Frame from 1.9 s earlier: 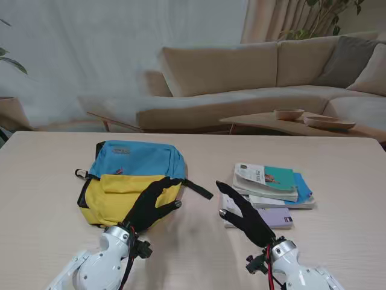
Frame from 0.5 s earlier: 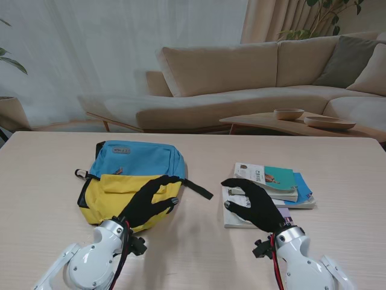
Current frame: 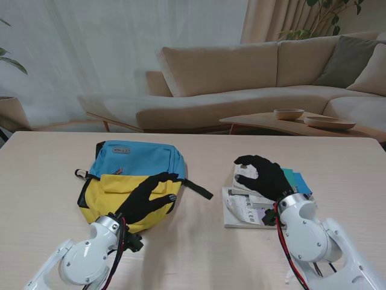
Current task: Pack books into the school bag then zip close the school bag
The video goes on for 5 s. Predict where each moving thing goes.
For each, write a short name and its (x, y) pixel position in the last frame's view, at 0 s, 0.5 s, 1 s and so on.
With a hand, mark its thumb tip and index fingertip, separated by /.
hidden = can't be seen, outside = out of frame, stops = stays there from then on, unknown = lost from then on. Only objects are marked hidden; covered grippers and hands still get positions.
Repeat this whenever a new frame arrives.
teal and white book: (265, 181) (265, 181) (265, 181) (265, 181) (265, 181) (265, 186) (265, 189) (267, 190) (264, 183) (248, 185) (226, 191)
blue and white book: (279, 190) (279, 190) (279, 190) (279, 190) (279, 191) (280, 195) stops
purple and white book: (257, 208) (257, 208) (257, 208) (257, 208) (257, 208) (257, 214) (258, 217) stops
left robot hand: (174, 198)/(177, 176) (171, 198)/(174, 176) (170, 198)/(174, 176) (170, 198)/(174, 175) (170, 198)/(173, 175) (170, 198)/(173, 175) (169, 198)/(172, 175) (169, 198)/(172, 175) (168, 198)/(172, 175) (173, 200)/(176, 173) (180, 204)/(182, 172)
right robot hand: (236, 177)/(235, 162) (244, 168)/(246, 154) (259, 184)/(251, 162) (262, 186)/(253, 160) (262, 185)/(256, 160) (265, 182)/(257, 165) (265, 180)/(257, 169) (267, 177)/(259, 167) (269, 171)/(261, 161) (256, 174)/(247, 162) (234, 180)/(225, 167)

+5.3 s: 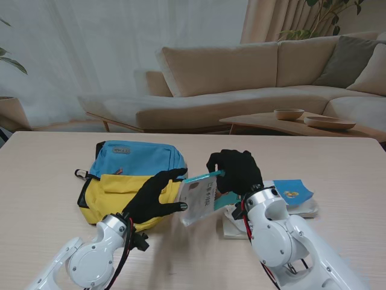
teal and white book: (211, 195) (202, 195) (195, 193) (179, 187) (171, 184) (177, 185) (183, 186) (184, 187) (187, 186) (200, 177) (222, 163)
left robot hand: (185, 207)/(186, 170) (183, 203)/(182, 174) (180, 199)/(176, 178) (164, 193)/(159, 173) (157, 193)/(151, 172) (162, 193)/(155, 173) (166, 193)/(159, 173) (166, 191)/(160, 172) (166, 191)/(161, 172) (160, 200)/(162, 176) (148, 211)/(152, 189)
right robot hand: (220, 184)/(210, 171) (209, 186)/(200, 172) (202, 185)/(193, 170) (201, 176)/(197, 149) (208, 178)/(211, 148) (204, 183)/(211, 159) (202, 185)/(210, 168) (204, 187)/(212, 172) (206, 188)/(215, 174) (218, 178)/(226, 167) (238, 166)/(246, 158)

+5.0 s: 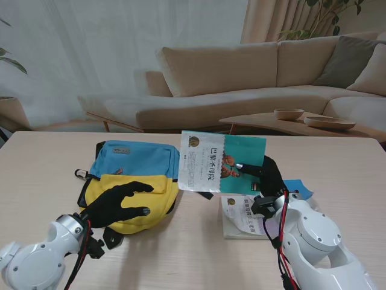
blue and yellow school bag: (133, 186) (133, 186) (133, 186) (133, 186) (132, 187) (132, 190) (132, 195) (136, 199) (138, 201) stops
teal and white book: (222, 163) (227, 162) (228, 161) (228, 162) (227, 167) (221, 183) (205, 206) (183, 225) (166, 219) (151, 211) (144, 204)
left robot hand: (148, 211)/(152, 189) (124, 225)/(132, 200) (115, 233)/(126, 213) (115, 227)/(125, 216) (115, 211)/(122, 206) (114, 187)/(121, 184) (116, 170)/(124, 165) (122, 164)/(130, 158) (127, 167)/(134, 160) (130, 172)/(137, 164) (130, 175)/(137, 167)
right robot hand: (238, 166)/(246, 158) (243, 165)/(251, 158) (244, 165)/(252, 158) (244, 166)/(252, 159) (243, 170)/(251, 162) (238, 182)/(245, 172) (222, 201)/(228, 189) (198, 217)/(204, 205) (180, 211)/(187, 200) (163, 204)/(171, 193) (156, 198)/(163, 187)

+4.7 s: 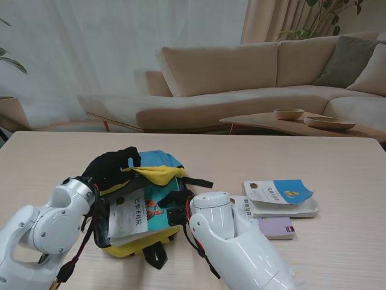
teal and white book: (147, 210) (141, 199) (137, 191) (134, 189) (134, 190) (133, 192) (134, 195) stops
left robot hand: (130, 173)/(137, 166) (130, 177)/(138, 169) (131, 179)/(138, 172) (130, 180)/(137, 172) (130, 180)/(137, 172) (130, 179)/(137, 171) (130, 177)/(137, 168) (129, 176)/(136, 168) (129, 175)/(135, 167) (129, 176)/(136, 168) (139, 193)/(144, 185)
right robot hand: (159, 204)/(166, 193) (154, 194)/(161, 183) (149, 187)/(156, 177) (146, 185)/(153, 175) (145, 187)/(152, 177) (146, 190)/(154, 178) (152, 199)/(159, 181) (156, 205)/(159, 183) (163, 213)/(159, 186) (180, 210)/(169, 185) (215, 195)/(203, 172)

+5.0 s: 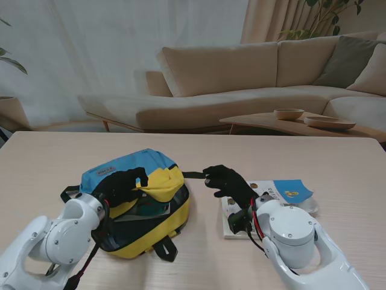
left robot hand: (139, 193)/(144, 185) (138, 216)/(144, 208) (148, 224)/(149, 212) (152, 214)/(154, 195) (153, 211)/(156, 191) (153, 210)/(156, 191) (153, 210)/(156, 191) (152, 210)/(155, 191) stops
right robot hand: (215, 195)/(203, 172) (232, 179)/(222, 156) (244, 173)/(236, 152) (259, 170)/(257, 156) (279, 180)/(274, 164) (284, 190)/(276, 170) (289, 197)/(279, 175) (291, 196)/(281, 178) (294, 194)/(284, 181) (294, 192)/(285, 182) (296, 186)/(287, 174)

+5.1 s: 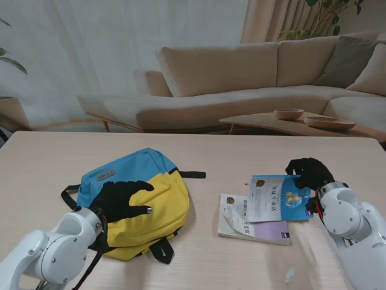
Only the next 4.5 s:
blue and white book: (280, 198) (279, 182) (258, 171) (232, 172) (210, 180) (199, 182) (191, 178) (183, 170) (192, 166) (199, 167)
left robot hand: (150, 210)/(153, 189) (153, 208)/(157, 187) (166, 199)/(172, 172) (178, 189)/(181, 161) (185, 185)/(187, 159) (184, 183)/(184, 164) (179, 177)/(176, 159) (168, 172)/(164, 155) (176, 169)/(168, 149) (183, 168)/(174, 150)
right robot hand: (297, 184)/(288, 173) (299, 170)/(290, 158) (277, 158)/(269, 145) (253, 159)/(245, 146) (232, 166)/(226, 153) (223, 170)/(217, 158) (217, 167)/(207, 153) (222, 164)/(224, 135) (218, 171)/(225, 149) (217, 170)/(227, 155)

